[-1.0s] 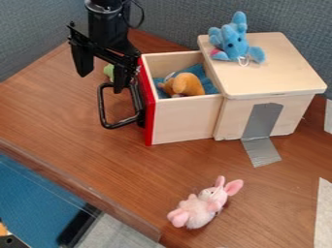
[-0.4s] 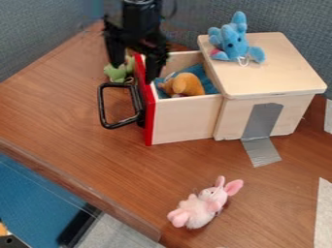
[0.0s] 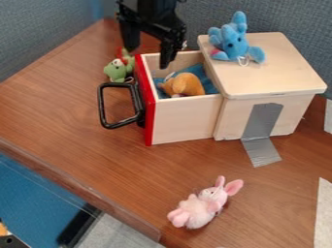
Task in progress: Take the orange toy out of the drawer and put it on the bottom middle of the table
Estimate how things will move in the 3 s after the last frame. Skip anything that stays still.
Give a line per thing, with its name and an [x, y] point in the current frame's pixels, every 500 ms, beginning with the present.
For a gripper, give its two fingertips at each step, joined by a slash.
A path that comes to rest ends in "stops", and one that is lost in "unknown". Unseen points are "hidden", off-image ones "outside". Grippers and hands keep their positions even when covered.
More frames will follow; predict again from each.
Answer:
orange plush toy: [182, 85] [182, 86] [181, 87] [178, 87] [172, 69] [152, 80] [123, 133]
black robot gripper: [130, 51]/[163, 68] [160, 61]/[190, 77] [168, 82]/[196, 97] [165, 86]/[189, 96] [162, 59]/[179, 68] [147, 69]/[162, 80] [119, 123]/[133, 134]

